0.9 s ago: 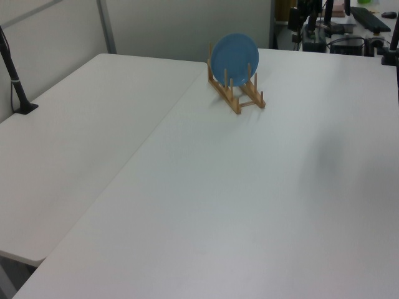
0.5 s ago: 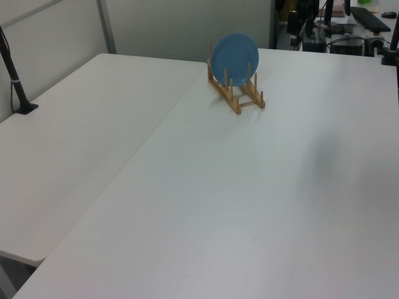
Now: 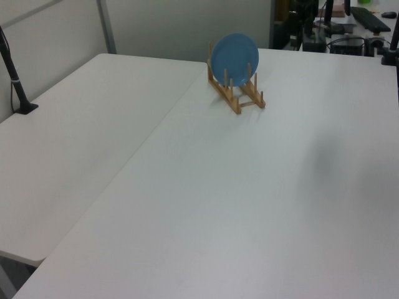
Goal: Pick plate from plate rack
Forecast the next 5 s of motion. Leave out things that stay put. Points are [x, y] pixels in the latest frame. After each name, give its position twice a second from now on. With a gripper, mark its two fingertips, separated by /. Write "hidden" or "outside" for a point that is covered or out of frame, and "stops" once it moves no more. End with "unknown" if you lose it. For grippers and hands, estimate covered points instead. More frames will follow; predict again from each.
blue plate: [234, 60] [234, 60] [234, 60] [234, 60] [234, 60] [234, 60] [234, 60] [234, 60] [233, 57] [233, 42] [237, 30]
gripper: [307, 34]/[294, 46] [290, 24]/[276, 34] [280, 24]/[266, 33] [267, 33]/[257, 39] [263, 30]/[253, 37] [259, 37]/[250, 43] [257, 44]/[251, 49] [254, 43]/[250, 46] [253, 43]/[252, 44] [253, 27]/[252, 27] [257, 14]/[256, 15]

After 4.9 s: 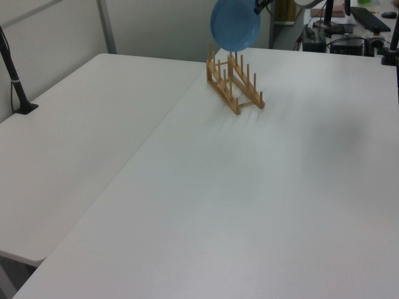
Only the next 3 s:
blue plate: [235, 23] [244, 62] [284, 111] [304, 149] [306, 157] [306, 161] [306, 161]
gripper: [257, 11]/[257, 11] [262, 46]/[262, 46] [287, 89]/[287, 90] [297, 126]/[298, 126] [293, 137]/[295, 140] [291, 82]/[293, 95] [309, 33]/[302, 47]

